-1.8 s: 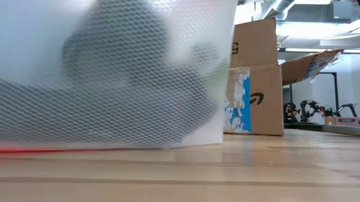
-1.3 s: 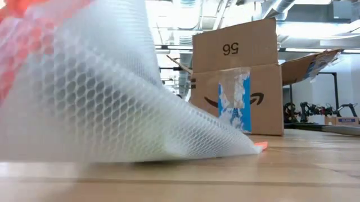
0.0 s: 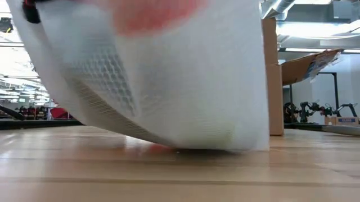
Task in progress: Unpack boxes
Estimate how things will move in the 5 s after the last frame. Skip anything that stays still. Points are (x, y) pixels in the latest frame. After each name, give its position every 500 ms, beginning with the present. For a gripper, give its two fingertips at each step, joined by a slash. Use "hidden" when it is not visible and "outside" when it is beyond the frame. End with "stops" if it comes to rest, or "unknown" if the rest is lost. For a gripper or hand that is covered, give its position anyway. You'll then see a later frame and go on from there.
white mesh pouch with orange zipper: (149, 62) (125, 62) (101, 62) (109, 63) (117, 64) (125, 65) (132, 76) (124, 124) (96, 126) (72, 120) (67, 117)
left gripper: outside outside outside outside outside outside outside outside (53, 90)/(63, 88) (61, 98)/(67, 97) (65, 98)/(70, 96)
right gripper: outside outside (134, 8)/(138, 6) outside outside outside outside (278, 65)/(294, 64) (208, 124)/(236, 118) (140, 119)/(156, 119) (154, 68)/(162, 68)

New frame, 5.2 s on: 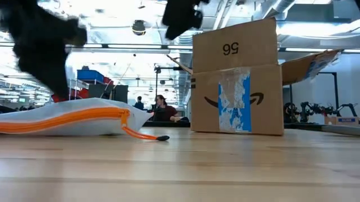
white mesh pouch with orange zipper: (67, 118) (72, 119) (75, 120) stops
brown Amazon cardboard box: (238, 87) (238, 87) (238, 87) (238, 87) (256, 80) (230, 51) (250, 21) (241, 23) (223, 41) (258, 25) (250, 32)
left gripper: (64, 100)/(69, 99) (106, 87)/(110, 86) outside outside outside outside outside outside outside outside outside
right gripper: (168, 39)/(173, 39) (179, 18)/(184, 19) outside (207, 52)/(198, 49) (215, 44)/(209, 43) outside outside outside outside outside outside

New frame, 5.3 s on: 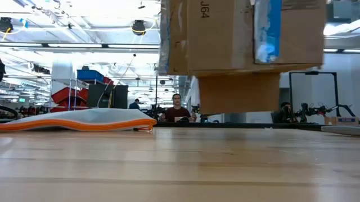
brown Amazon cardboard box: (245, 36) (267, 32) (287, 39) (295, 86) (290, 89) (271, 89) (235, 89) (218, 90) (215, 90) stops
left gripper: outside outside (149, 31)/(162, 29) (120, 74)/(134, 72) (151, 39)/(160, 36) (167, 36)/(174, 34) (135, 27)/(141, 25) (117, 13)/(123, 12) (115, 13)/(123, 13) (112, 13)/(123, 14) (137, 42)/(145, 40)
right gripper: outside outside outside (257, 17)/(269, 16) outside outside (321, 31)/(332, 29) outside outside outside outside

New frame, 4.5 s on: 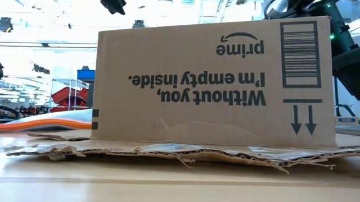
brown Amazon cardboard box: (213, 91) (213, 91) (159, 87) (143, 85) (143, 85) (143, 85) (143, 85) (143, 85) (142, 85) (139, 84) (136, 84)
gray utility knife: (347, 130) (347, 130) (349, 130) (352, 131) (357, 132) (354, 132) (348, 131) (345, 131) (346, 128) (330, 100) (266, 12)
left gripper: (112, 13)/(123, 14) (137, 42)/(145, 40) (114, 48)/(121, 47) (104, 42)/(110, 41) (103, 42)/(109, 40) (103, 42)/(109, 40) (103, 42)/(109, 40) (102, 43)/(108, 41) (101, 43)/(107, 41) (102, 39)/(108, 38) (103, 27)/(110, 25)
right gripper: outside outside outside outside outside outside outside (340, 137)/(345, 134) (335, 132)/(340, 130) (314, 99)/(319, 96) (279, 11)/(285, 7)

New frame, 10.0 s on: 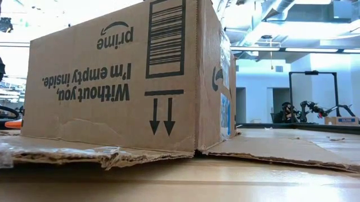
brown Amazon cardboard box: (136, 84) (136, 84) (136, 84) (136, 84) (136, 84) (136, 84) (138, 84) (159, 86) (170, 86) stops
gray utility knife: hidden hidden hidden hidden hidden hidden (136, 1) (144, 2) (150, 2) stops
left gripper: outside outside outside outside outside (103, 24)/(110, 22) (72, 46)/(80, 44) (77, 45)/(85, 43) (89, 42)/(97, 39) (92, 49)/(100, 47) (92, 51)/(99, 50)

